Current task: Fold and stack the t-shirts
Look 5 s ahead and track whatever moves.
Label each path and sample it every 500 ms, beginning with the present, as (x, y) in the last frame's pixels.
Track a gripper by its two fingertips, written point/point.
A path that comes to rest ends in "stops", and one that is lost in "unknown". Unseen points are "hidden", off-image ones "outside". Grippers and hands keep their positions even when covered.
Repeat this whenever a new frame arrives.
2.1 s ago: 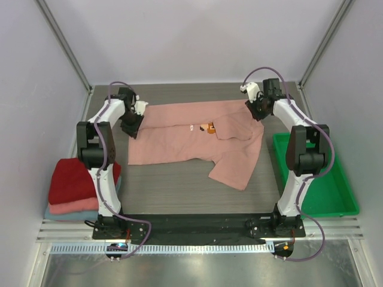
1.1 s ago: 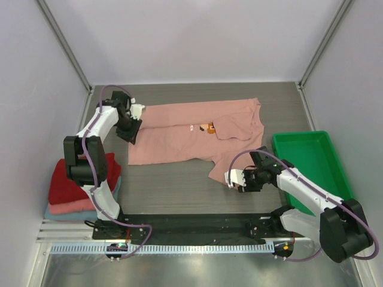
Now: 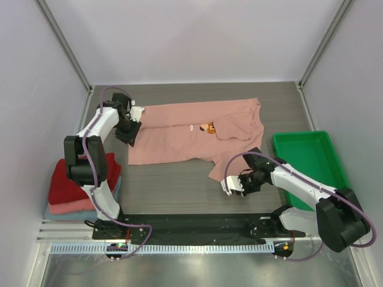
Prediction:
pink t-shirt: (201, 136) (201, 136) (201, 136) (201, 136) (201, 134) (199, 129) (197, 125) (197, 123) (197, 122) stops
robot's left gripper: (128, 144)/(133, 145) (128, 153)/(135, 155) (129, 162)/(134, 163) (132, 163)/(132, 163) (133, 154)/(133, 154) (133, 139)/(133, 139) (134, 131)/(135, 131) (133, 126)/(133, 127) (133, 123)/(133, 123) (132, 123)/(132, 123) (130, 123)/(131, 123)
robot's right gripper: (242, 191)/(242, 190) (243, 190)/(243, 190) (243, 190)/(243, 190) (244, 189)/(244, 189) (246, 163)/(246, 163) (255, 142)/(255, 142) (257, 111)/(257, 111) (255, 105)/(255, 105) (252, 96)/(252, 96) (249, 92)/(249, 92) (244, 90)/(244, 90)

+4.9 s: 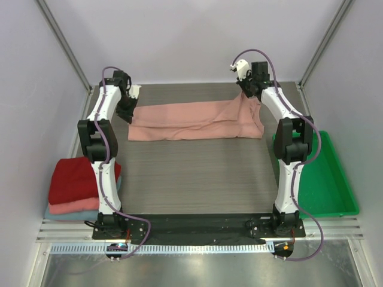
robot's left gripper: (131, 123)/(131, 123) (124, 119)/(129, 120) (136, 134)/(138, 135) (137, 138)/(139, 139) stops
robot's right gripper: (245, 90)/(245, 90) (240, 93)/(245, 89) (233, 110)/(238, 105) (232, 118)/(237, 113) (231, 122)/(234, 118) (231, 112)/(231, 111) (220, 103)/(221, 103) (223, 106)/(223, 106) (209, 97)/(212, 94) (255, 104)/(261, 100) (246, 108)/(251, 105)

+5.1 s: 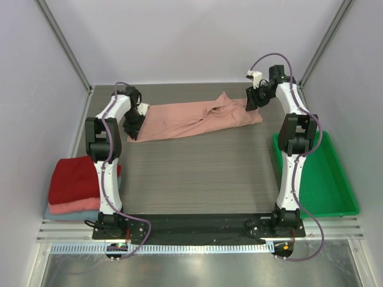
pink t-shirt: (194, 119) (194, 119) (194, 122) (195, 127) (196, 132) stops
robot's right gripper: (246, 110)/(251, 107) (246, 114)/(247, 114) (251, 119)/(251, 119) (254, 146)/(254, 146) (258, 129)/(261, 126) (254, 137)/(258, 135) (254, 149)/(258, 146) (260, 157)/(262, 155) (264, 156)/(267, 153) (256, 130)/(260, 127) (250, 128)/(254, 126)

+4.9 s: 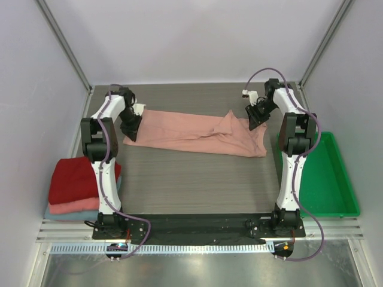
pink t-shirt: (197, 133) (197, 128) (200, 125) stops
robot's left gripper: (134, 140)/(136, 141) (134, 142)/(135, 142) (135, 143)/(137, 143) (137, 145)/(139, 145) (137, 144)/(138, 145) (136, 144)/(138, 145) (136, 144)/(137, 145) (135, 144)/(136, 144) (151, 124)/(154, 124) (187, 105)/(189, 104) (193, 116)/(195, 115)
robot's right gripper: (250, 130)/(254, 128) (249, 118)/(253, 116) (246, 108)/(252, 105) (233, 113)/(237, 108) (228, 122)/(232, 118) (228, 119)/(229, 118) (218, 102)/(218, 102) (211, 101)/(217, 95) (225, 111)/(231, 106) (235, 116)/(239, 112) (238, 112)/(243, 108)

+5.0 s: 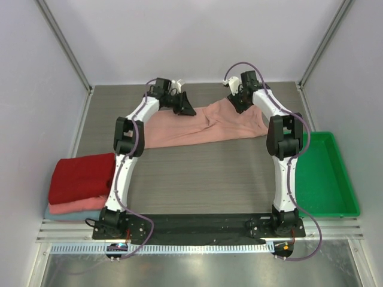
pink t-shirt: (200, 124) (200, 124) (200, 127) (200, 131) stops
robot's left gripper: (194, 114)/(196, 113) (161, 123)/(163, 121) (148, 135)/(150, 134) (143, 130)/(145, 129) (145, 135)/(146, 135) (140, 142)/(141, 141) (138, 141)/(139, 141) (136, 142)/(137, 142) (136, 141)/(138, 141) (134, 136)/(135, 136) (133, 139)/(135, 140)
robot's right gripper: (237, 112)/(242, 107) (238, 123)/(243, 119) (239, 127)/(244, 123) (243, 138)/(248, 134) (238, 105)/(243, 101) (231, 111)/(236, 107) (231, 113)/(232, 112) (240, 110)/(240, 110) (242, 105)/(248, 102) (250, 123)/(255, 118) (254, 145)/(259, 140)

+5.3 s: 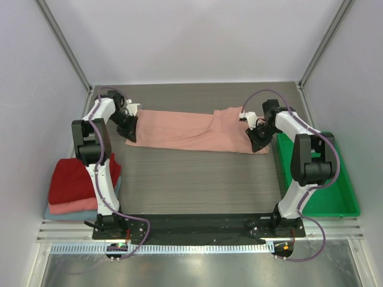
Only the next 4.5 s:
robot's left gripper: (135, 141)/(136, 141) (135, 141)/(136, 141) (134, 143)/(135, 143) (134, 143)/(135, 143) (133, 140)/(134, 140) (132, 145)/(133, 145) (131, 146)/(133, 147) (132, 147)/(135, 151) (132, 146)/(135, 150) (133, 150)/(136, 153)
robot's right gripper: (254, 151)/(255, 150) (252, 150)/(256, 147) (254, 149)/(254, 149) (256, 157)/(257, 156) (255, 142)/(257, 140) (252, 133)/(254, 132) (252, 115)/(254, 114) (252, 109)/(255, 107) stops

